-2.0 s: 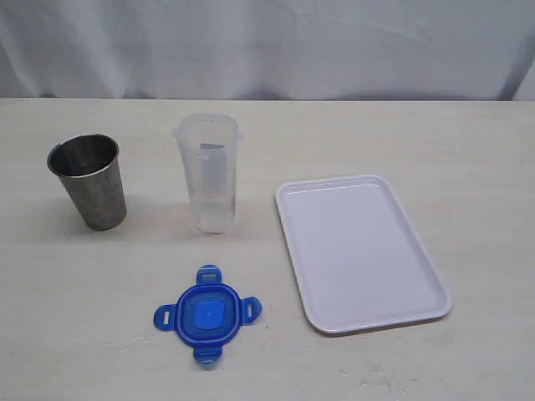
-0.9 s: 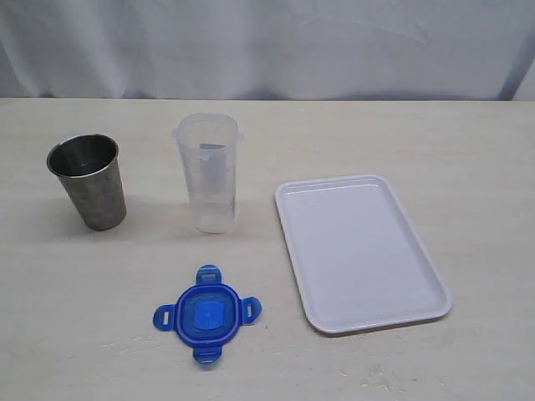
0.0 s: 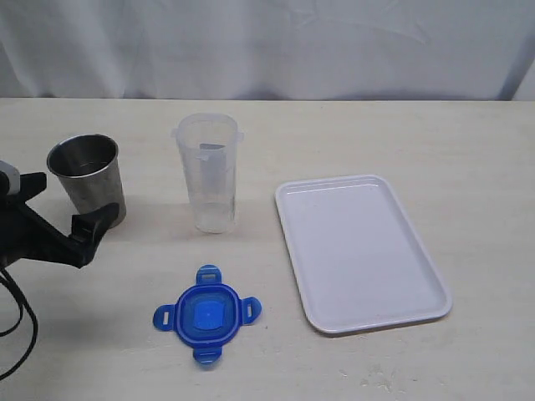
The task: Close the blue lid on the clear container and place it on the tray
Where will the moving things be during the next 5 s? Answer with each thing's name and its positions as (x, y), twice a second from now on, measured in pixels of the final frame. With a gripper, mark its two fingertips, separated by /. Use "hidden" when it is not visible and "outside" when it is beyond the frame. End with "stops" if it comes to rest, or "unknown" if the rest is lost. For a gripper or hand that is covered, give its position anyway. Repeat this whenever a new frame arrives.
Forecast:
steel cup: (89, 181) (89, 181) (90, 180) (91, 180) (93, 181) (96, 182) (102, 173) (97, 138) (96, 99) (120, 93) (131, 93)
black robot gripper: (117, 206)/(45, 179) (121, 199)/(55, 177) (132, 183)/(75, 165) (132, 172)/(80, 156) (133, 170)/(82, 155) (134, 172)/(86, 158) (140, 164)/(89, 149) (137, 130)/(82, 113) (137, 92)/(81, 74) (160, 97)/(108, 65) (169, 103)/(121, 63)

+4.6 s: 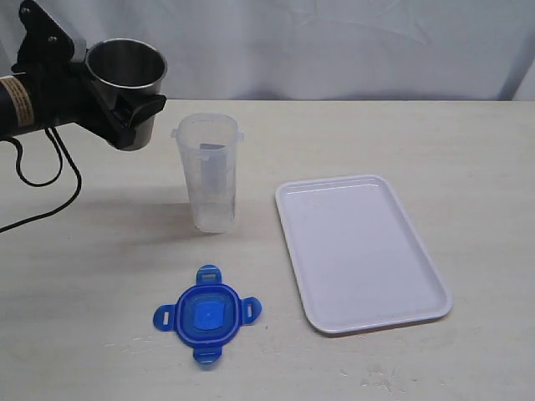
steel cup: (126, 94) (133, 93) (139, 92) (145, 91) (148, 92) (153, 93) stops
black robot gripper: (166, 99)/(115, 64) (170, 104)/(122, 63) (174, 110)/(129, 61) (178, 114)/(136, 59) (179, 116)/(140, 57) (184, 119)/(147, 56) (185, 119)/(151, 55) (183, 119)/(152, 54) (181, 119)/(154, 52) stops

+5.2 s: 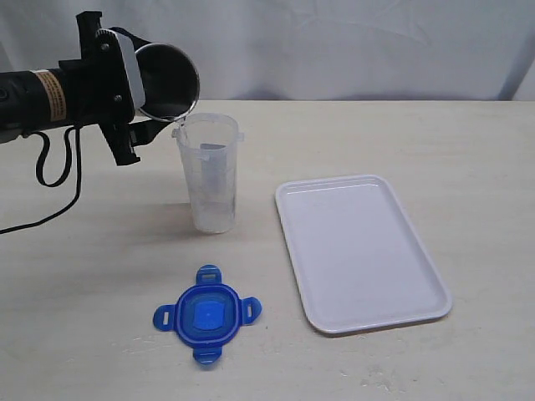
steel cup: (153, 92) (155, 94) (154, 94) (154, 94) (154, 93) (156, 91) (150, 93) (124, 96) (105, 106) (97, 120) (96, 125)
black robot gripper: (177, 119)/(157, 52) (178, 121)/(160, 53) (177, 122)/(160, 53) (177, 122)/(160, 53) (178, 120)/(158, 53) (183, 115)/(150, 54) (181, 107)/(139, 61) (158, 95)/(111, 70) (139, 98)/(92, 83) (129, 111)/(85, 99) (127, 116)/(84, 106)

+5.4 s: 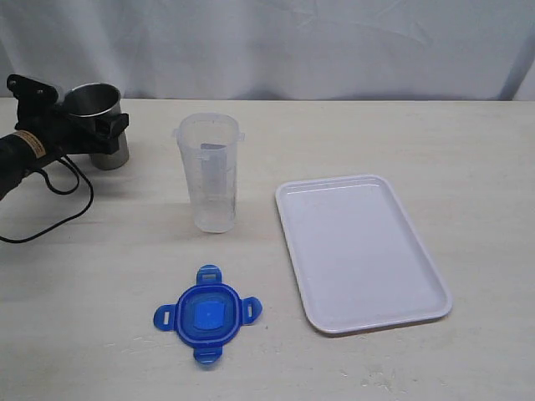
black robot gripper: (129, 117)/(86, 106) (130, 111)/(86, 103) (131, 112)/(86, 103) (139, 117)/(90, 103) (140, 117)/(89, 102) (139, 123)/(86, 107) (133, 140)/(80, 122) (120, 157)/(71, 138) (114, 168)/(69, 152) (127, 203)/(113, 192) (123, 171)/(119, 163)

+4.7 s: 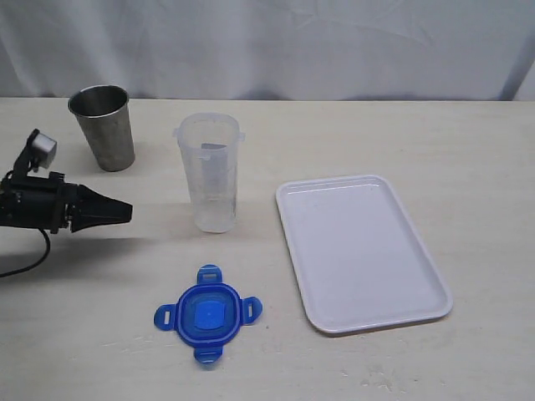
black robot gripper: (132, 216)/(130, 208) (116, 141)/(112, 132) (100, 65)/(94, 57) outside (43, 179)/(55, 148) (92, 245)/(96, 217) (161, 335)/(154, 310) (178, 349)/(171, 317) (195, 363)/(187, 324) (208, 378)/(201, 331) (206, 355)/(202, 323)

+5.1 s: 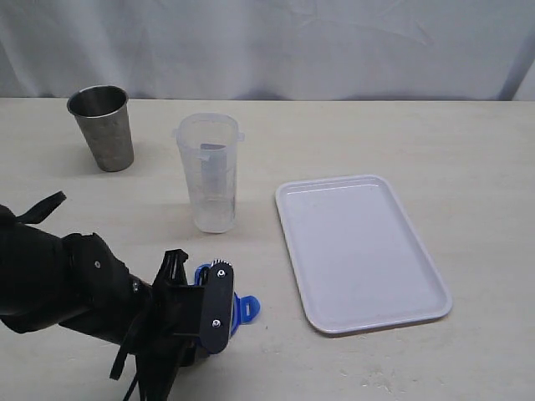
blue lid with four tabs: (206, 312) (208, 315) (222, 240) (232, 171) (277, 106) (292, 61) (304, 41) (270, 56) (264, 65) stops
black robot gripper: (206, 348)/(202, 321) (206, 343)/(204, 322) (225, 282)/(218, 261) (242, 215)/(237, 194) (289, 154)/(280, 129) (301, 89)/(300, 69) (311, 40)/(312, 24) (272, 42)/(273, 26) (265, 50)/(266, 34) stops

